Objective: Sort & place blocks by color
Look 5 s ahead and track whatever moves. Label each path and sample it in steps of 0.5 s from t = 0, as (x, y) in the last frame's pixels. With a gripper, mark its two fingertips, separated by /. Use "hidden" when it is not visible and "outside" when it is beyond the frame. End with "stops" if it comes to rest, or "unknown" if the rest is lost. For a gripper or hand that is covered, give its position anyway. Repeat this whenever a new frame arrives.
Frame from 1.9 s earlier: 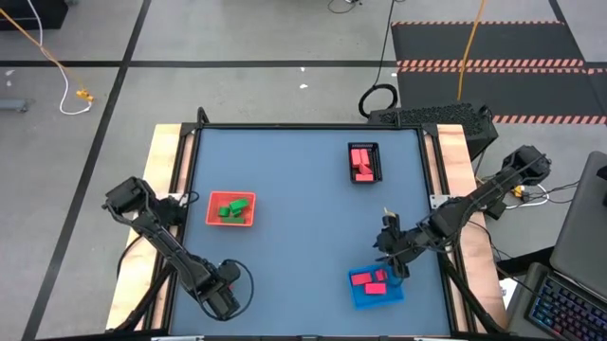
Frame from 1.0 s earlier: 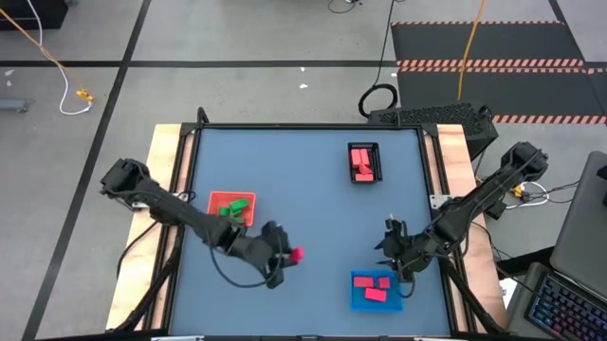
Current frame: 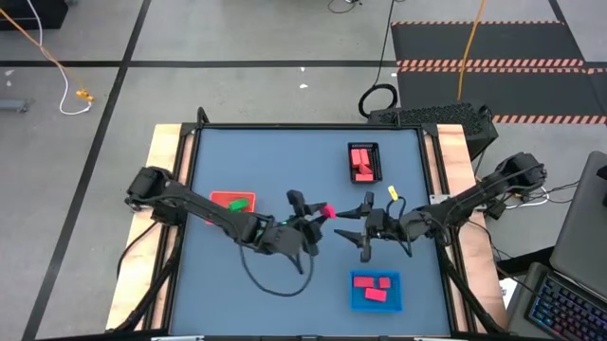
red rectangular block: (327, 211) (333, 212) (335, 212) (334, 211) (335, 216) (333, 214) (327, 205) (329, 205) (331, 205) (338, 214) (353, 242)
robot's left gripper: (326, 205)/(328, 214) (334, 203)/(337, 211) (335, 206)/(337, 213) (333, 206)/(335, 214) (333, 210)/(336, 218) (333, 213)/(335, 221) (324, 200)/(327, 207) (325, 199)/(328, 206) (327, 201)/(330, 208) (327, 201)/(331, 212) (328, 208)/(335, 225)
robot's right gripper: (335, 228)/(337, 214) (333, 216)/(337, 203) (334, 213)/(339, 201) (335, 210)/(339, 201) (337, 207)/(338, 205) (336, 213)/(336, 211) (334, 221)/(339, 207) (333, 209)/(340, 194) (328, 203)/(333, 193) (332, 202)/(333, 199) (357, 254)/(357, 250)

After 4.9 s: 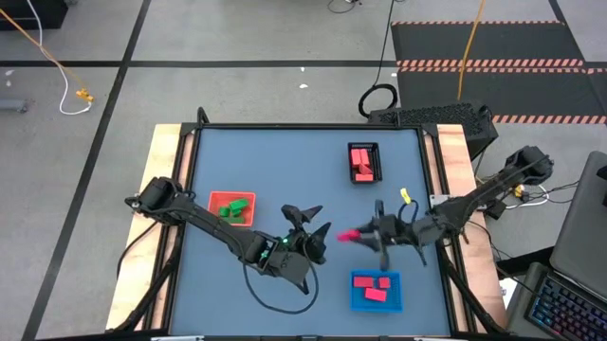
red rectangular block: (348, 235) (366, 263) (376, 283) (369, 281) (369, 281) (368, 281) (370, 286) (369, 290) (365, 292) (361, 294) (359, 296)
robot's left gripper: (323, 205)/(331, 221) (341, 222)/(344, 238) (340, 221)/(342, 233) (339, 221)/(341, 233) (339, 221)/(341, 233) (339, 221)/(341, 233) (339, 221)/(341, 233) (339, 221)/(341, 233) (339, 222)/(340, 233) (342, 220)/(343, 232) (316, 200)/(318, 209)
robot's right gripper: (348, 232)/(348, 229) (376, 282)/(374, 278) (377, 287)/(374, 279) (378, 294)/(371, 277) (369, 282)/(364, 266) (368, 281)/(364, 267) (372, 292)/(367, 278) (380, 301)/(374, 287) (381, 304)/(374, 290) (358, 266)/(355, 249) (343, 228)/(344, 213)

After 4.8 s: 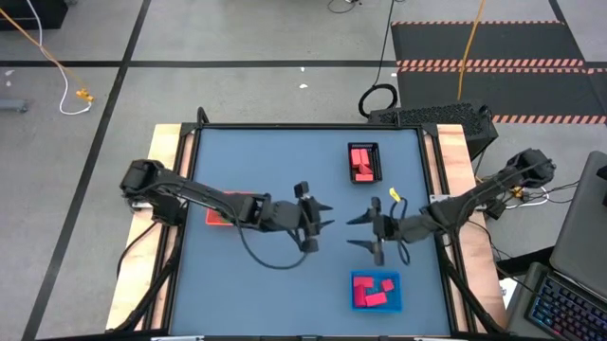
robot's left gripper: (335, 209)/(336, 221) (290, 189)/(291, 196) (259, 192)/(259, 194) (253, 194)/(253, 194) (247, 195)/(247, 196) (246, 196)/(246, 197) (246, 200)/(246, 200) stops
robot's right gripper: (347, 239)/(347, 223) (344, 217)/(344, 202) (367, 211)/(368, 198) (382, 209)/(382, 196) (384, 212)/(383, 198) (380, 212)/(379, 203) (378, 211)/(377, 207) stops

